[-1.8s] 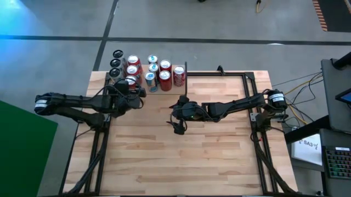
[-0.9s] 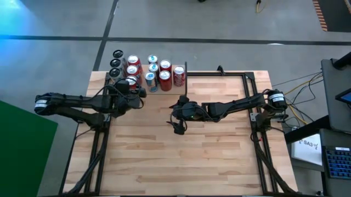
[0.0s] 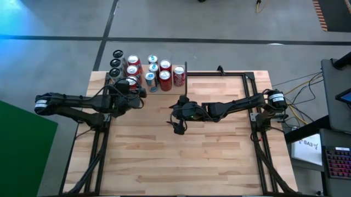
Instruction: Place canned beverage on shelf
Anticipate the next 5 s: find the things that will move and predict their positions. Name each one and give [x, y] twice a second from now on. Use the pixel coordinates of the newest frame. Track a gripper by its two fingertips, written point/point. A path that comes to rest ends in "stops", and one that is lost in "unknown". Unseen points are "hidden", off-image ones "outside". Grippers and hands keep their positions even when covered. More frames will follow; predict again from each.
robot's left gripper: [128, 78]/[139, 79] [129, 79]/[141, 80] [129, 77]/[142, 79] [129, 75]/[142, 78] [130, 73]/[142, 77] [132, 75]/[143, 84] [137, 97]/[142, 106] [135, 94]/[135, 95] [136, 92]/[136, 92] [134, 90]/[134, 90] [133, 91]/[133, 91]
robot's right gripper: [166, 121]/[169, 108] [167, 121]/[169, 108] [167, 121]/[169, 108] [166, 121]/[169, 108] [165, 121]/[168, 107] [165, 120]/[166, 106] [165, 101]/[166, 93] [171, 75]/[171, 75] [174, 70]/[174, 70] stops

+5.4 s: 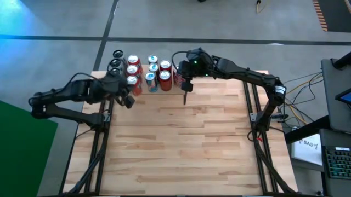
robot's right gripper: [177, 73]/[177, 73] [176, 69]/[176, 69] [162, 66]/[162, 66] [150, 68]/[150, 68] [147, 72]/[147, 72] [147, 74]/[147, 74] [148, 75]/[148, 75] [148, 75]/[148, 75] [148, 75]/[148, 75] [149, 75]/[149, 75] [159, 76]/[159, 76]

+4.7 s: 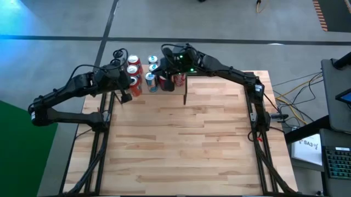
robot's left gripper: [134, 80]/[134, 80] [134, 81]/[134, 81] [132, 83]/[132, 83] [133, 82]/[133, 82] [132, 82]/[132, 82] [133, 92]/[133, 92] [131, 88]/[131, 88] [128, 87]/[128, 87] [128, 90]/[128, 90] [125, 89]/[125, 89] [134, 94]/[134, 94]
robot's right gripper: [152, 73]/[152, 73] [162, 78]/[162, 78] [163, 79]/[163, 79] [165, 77]/[165, 77] [169, 78]/[169, 78] [169, 78]/[169, 78] [169, 78]/[169, 78] [169, 78]/[169, 78] [170, 82]/[170, 82] [171, 88]/[171, 88] [167, 94]/[167, 94]

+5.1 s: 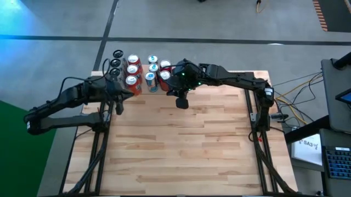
robot's left gripper: [134, 94]/[134, 94] [135, 94]/[135, 94] [133, 89]/[133, 89] [134, 91]/[134, 91] [133, 91]/[133, 91] [134, 86]/[134, 86] [132, 87]/[132, 87] [131, 88]/[131, 88] [132, 90]/[132, 90] [135, 83]/[135, 83] [137, 80]/[137, 80]
robot's right gripper: [167, 95]/[167, 95] [170, 94]/[170, 94] [171, 93]/[171, 93] [172, 94]/[172, 94] [172, 94]/[172, 94] [169, 83]/[169, 83] [155, 74]/[155, 74] [145, 72]/[145, 72] [139, 80]/[139, 80] [146, 86]/[146, 86] [177, 81]/[177, 81]

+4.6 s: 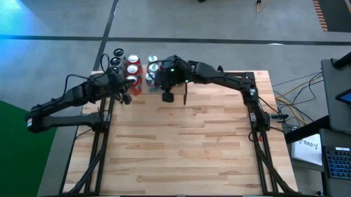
robot's right gripper: [153, 85]/[153, 85] [180, 83]/[180, 83] [185, 84]/[185, 84] [182, 83]/[182, 83] stops

